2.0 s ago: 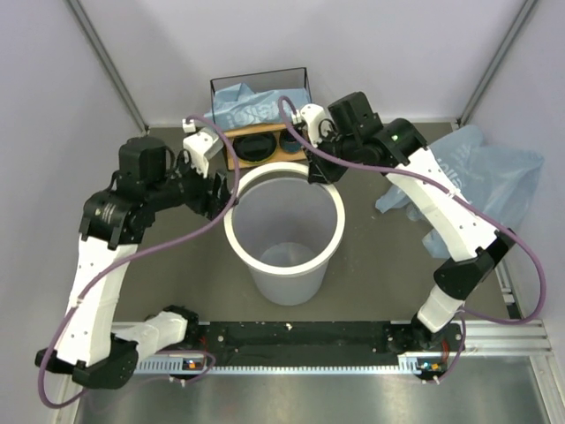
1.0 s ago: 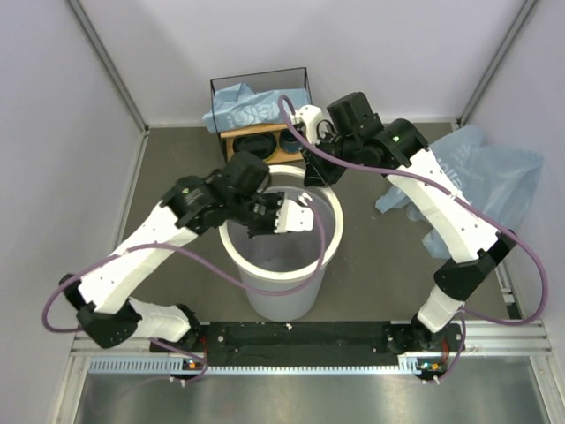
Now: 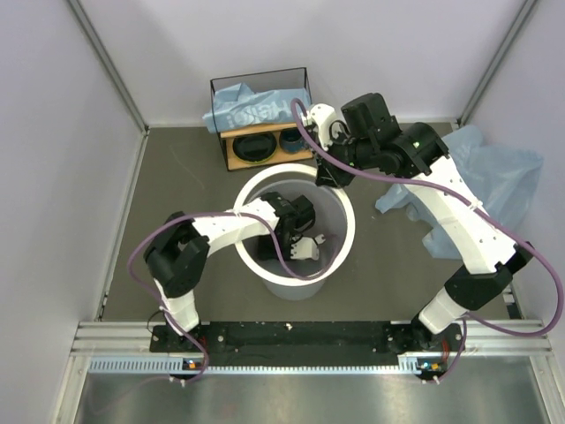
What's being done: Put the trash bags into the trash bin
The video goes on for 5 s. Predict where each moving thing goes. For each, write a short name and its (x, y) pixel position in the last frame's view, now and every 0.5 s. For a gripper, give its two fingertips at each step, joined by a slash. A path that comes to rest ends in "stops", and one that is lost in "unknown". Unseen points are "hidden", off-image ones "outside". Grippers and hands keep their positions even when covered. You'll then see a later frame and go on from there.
translucent grey trash bin: (294, 237) (293, 238) (292, 239) (296, 239) (303, 237) (303, 235) (300, 233) (297, 232) (283, 227) (259, 218) (264, 219)
white plastic ring: (294, 224) (290, 227) (286, 226) (273, 242) (269, 234) (262, 227) (249, 221) (228, 215) (188, 212) (153, 212) (139, 211)
robot's left gripper: (261, 260)/(261, 260) (263, 266)/(263, 266) (264, 268)/(264, 268) (265, 268)/(265, 268) (264, 262)/(264, 263) (262, 250)/(261, 260) (270, 238)/(268, 253) (271, 222)/(269, 239) (239, 195)/(242, 208) (225, 179)/(230, 192) (203, 167)/(211, 178)
robot's right gripper: (318, 180)/(319, 179) (314, 181)/(315, 180) (312, 181)/(313, 179) (312, 201)/(313, 197) (311, 216)/(311, 211) (312, 211)/(320, 188) (315, 199)/(328, 177) (315, 194)/(329, 172) (319, 168)/(336, 144) (306, 170)/(322, 150) (302, 180)/(318, 160)

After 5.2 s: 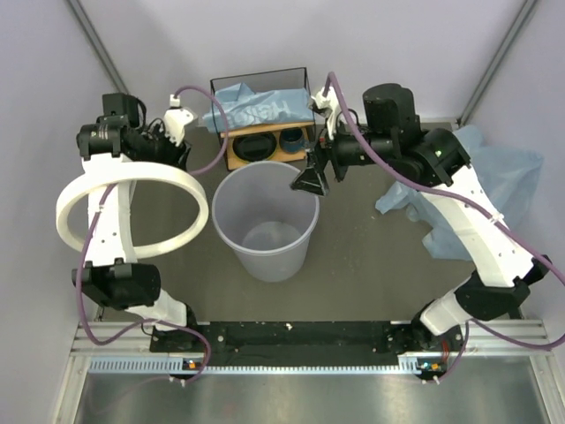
translucent grey trash bin: (267, 219) (267, 219) (267, 219) (267, 219) (267, 219) (267, 219) (267, 219) (267, 219) (270, 219) (276, 218) (280, 219)
white plastic ring: (132, 210) (130, 209) (128, 206) (124, 203) (119, 204) (126, 201) (133, 197) (134, 205) (151, 187) (174, 161) (173, 181)
robot's left gripper: (177, 166)/(187, 174) (176, 178)/(185, 185) (177, 180)/(186, 187) (179, 186)/(188, 192) (177, 208)/(185, 215) (169, 196)/(178, 205) (155, 202)/(164, 213) (142, 198)/(156, 211) (121, 192)/(137, 204) (126, 177)/(149, 190) (117, 132)/(150, 150)
robot's right gripper: (291, 185)/(304, 160) (225, 195)/(232, 162) (191, 198)/(200, 164) (180, 186)/(181, 182) (174, 180)/(175, 174) (181, 182)/(184, 177) (187, 174)/(190, 170) (189, 179)/(192, 175) (203, 164)/(206, 161) (218, 150)/(223, 147) (212, 161)/(216, 157)

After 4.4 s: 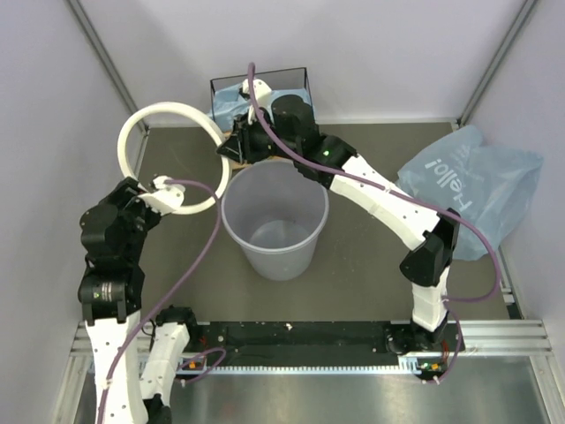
translucent grey trash bin: (275, 218) (280, 219) (284, 219) (289, 220) (289, 220) (289, 220) (289, 220) (290, 220) (299, 220) stops
white plastic ring: (174, 158) (173, 178) (172, 196) (174, 205) (178, 211) (196, 232) stops
robot's left gripper: (124, 182)/(145, 195) (112, 135)/(147, 149) (135, 137)/(155, 163) (139, 157)/(143, 161) (146, 193)/(149, 195) (152, 221)/(169, 225) (170, 198)/(186, 214) (239, 231)/(243, 252) (258, 236)/(259, 257) (255, 234)/(257, 256) (250, 236)/(253, 256)
robot's right gripper: (219, 150)/(223, 147) (212, 158)/(216, 155) (213, 178)/(215, 173) (215, 176)/(220, 167) (279, 151)/(301, 127) (363, 190)/(387, 169) (403, 234)/(426, 207) (416, 243)/(429, 213) (400, 224)/(395, 195) (400, 210)/(388, 186) (396, 201)/(393, 198)

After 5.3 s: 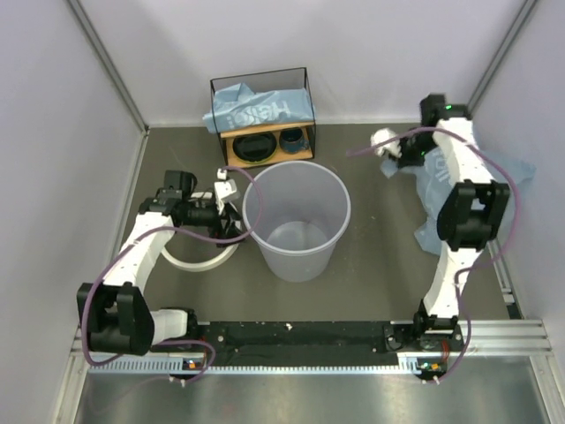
unfolded blue plastic bag: (463, 193) (436, 142) (419, 134) (357, 146) (305, 148) (271, 177) (289, 175) (313, 168) (331, 165) (340, 170) (333, 190)
robot's left gripper: (242, 220)/(248, 239) (249, 211)/(255, 231) (224, 155)/(242, 182) (292, 170)/(296, 206) (278, 153)/(278, 153) (246, 132)/(246, 132) (220, 114)/(235, 127) (214, 195)/(229, 224) (264, 216)/(269, 244) (279, 186)/(279, 186) (232, 167)/(244, 179)
robot's right gripper: (398, 169)/(398, 169) (468, 51)/(468, 51) outside outside outside (293, 78)/(293, 78) (363, 74)/(363, 74) (383, 79)/(383, 79) (380, 69)/(380, 69) (368, 73)/(368, 73) (342, 122)/(342, 122)

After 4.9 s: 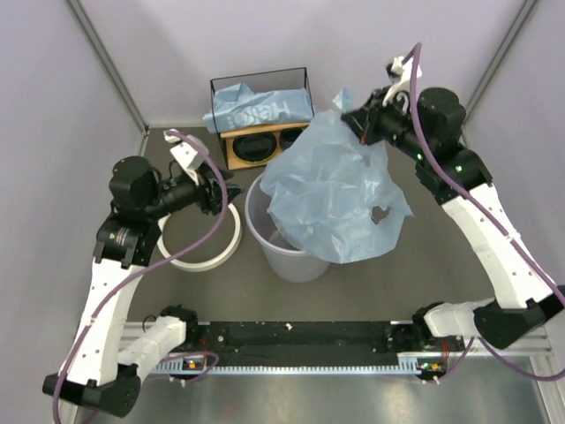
unfolded blue plastic bag: (334, 188) (328, 205) (331, 212) (329, 209) (327, 207) (313, 196) (308, 201) (304, 203) (301, 206) (300, 215) (299, 224)
robot's left gripper: (235, 173)/(246, 185) (286, 138)/(295, 148) (282, 171)/(291, 184) (277, 148)/(286, 176) (331, 200)/(331, 204) (254, 192)/(254, 192) (237, 144)/(252, 166) (309, 151)/(318, 179) (257, 205)/(257, 205) (245, 260)/(245, 260) (224, 228)/(234, 253)
robot's right gripper: (342, 114)/(342, 114) (343, 135)/(343, 135) (333, 138)/(333, 138) (321, 136)/(321, 136) (322, 137)/(322, 137) (336, 149)/(336, 149) (333, 169)/(333, 169) (330, 169)/(330, 168) (354, 175)/(354, 175) (351, 219)/(351, 219) (354, 234)/(354, 234)

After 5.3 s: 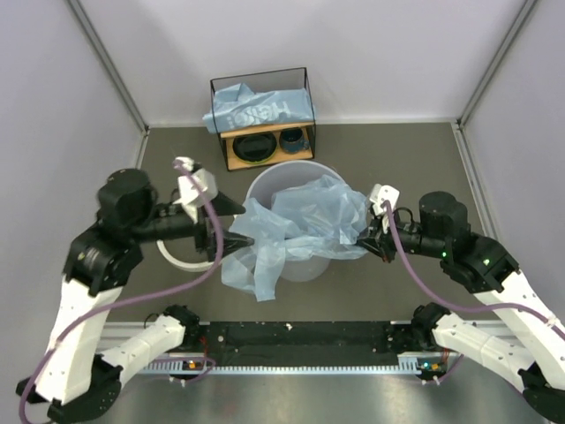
unfolded blue plastic bag: (298, 230) (301, 231) (301, 230) (303, 230) (307, 234) (304, 231) (303, 229) (302, 226) (299, 221) (295, 214) (291, 207)
robot's left gripper: (247, 210)/(255, 238) (261, 247)/(261, 247) (230, 263)/(230, 263) (237, 244)/(237, 244) (245, 251)/(245, 251) (245, 240)/(245, 240) (257, 207)/(257, 207) (252, 173)/(252, 173) (251, 175)/(251, 175) (243, 178)/(243, 178) (227, 176)/(227, 176)
robot's right gripper: (352, 239)/(352, 239) (359, 240)/(359, 240) (366, 241)/(366, 241) (365, 242)/(378, 221) (369, 265)/(378, 225) (353, 262)/(360, 229) (353, 246)/(367, 209) (338, 263)/(345, 229) (338, 259)/(343, 233) (355, 223)/(355, 223) (352, 163)/(352, 163)

